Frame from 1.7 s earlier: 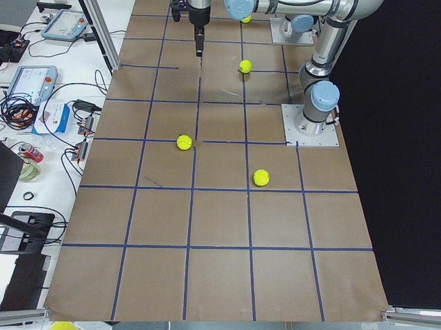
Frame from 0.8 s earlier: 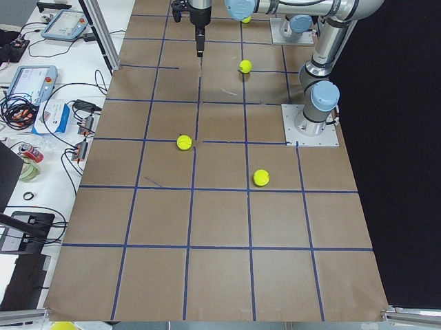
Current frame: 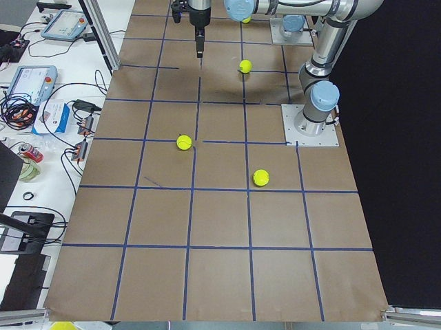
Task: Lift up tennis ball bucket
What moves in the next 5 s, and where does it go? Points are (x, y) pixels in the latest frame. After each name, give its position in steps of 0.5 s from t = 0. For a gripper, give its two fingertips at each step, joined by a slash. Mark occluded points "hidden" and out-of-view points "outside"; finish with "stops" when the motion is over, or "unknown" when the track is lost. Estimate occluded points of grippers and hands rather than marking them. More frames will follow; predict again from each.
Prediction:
clear tennis ball can: hidden hidden hidden hidden hidden hidden (178, 20) (186, 40) (195, 64) (196, 69) (196, 71)
robot's right gripper: outside outside (175, 1)/outside (176, 4)/outside outside outside (172, 23)/(164, 18) (186, 47)/(174, 45) (200, 70)/(186, 70) (206, 74)/(191, 75) (200, 63)/(183, 62)

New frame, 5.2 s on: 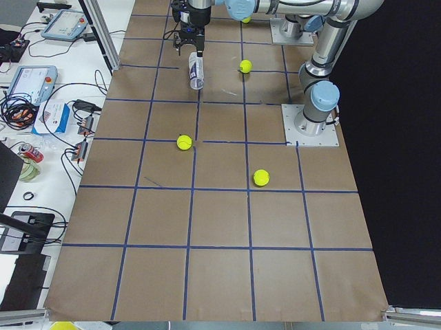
robot's left gripper: (200, 57)/(199, 42) (203, 58)/(202, 43) (206, 58)/(205, 43) (206, 56)/(205, 41) (206, 56)/(205, 40) (206, 60)/(205, 43) (201, 77)/(201, 61) (196, 84)/(195, 67) (192, 84)/(192, 68) (192, 80)/(192, 64) (194, 78)/(194, 65)
robot's right gripper: (196, 52)/(179, 51) (194, 11)/(178, 7) outside outside outside outside stops

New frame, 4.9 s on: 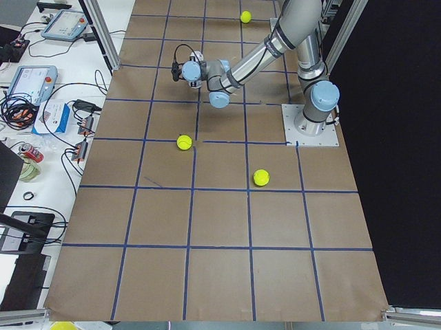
clear tennis ball can: (196, 70) (194, 65) (192, 59) (189, 54) (183, 51) (179, 55) (175, 60) (170, 64) stops
robot's left gripper: (194, 79)/(193, 65) (193, 71)/(192, 64) (191, 58)/(190, 56) (187, 42)/(186, 41) (176, 38)/(176, 37) (172, 42)/(172, 41) (170, 44)/(170, 43) (170, 47)/(170, 46) (168, 50)/(170, 48) (167, 47)/(172, 41) (179, 44)/(184, 33)

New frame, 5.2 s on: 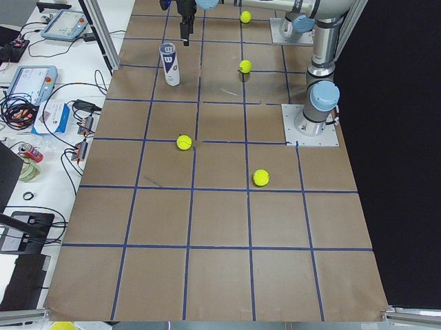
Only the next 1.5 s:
robot's left gripper: (187, 46)/(191, 34) (204, 52)/(204, 37) (203, 55)/(203, 41) (203, 56)/(203, 42)

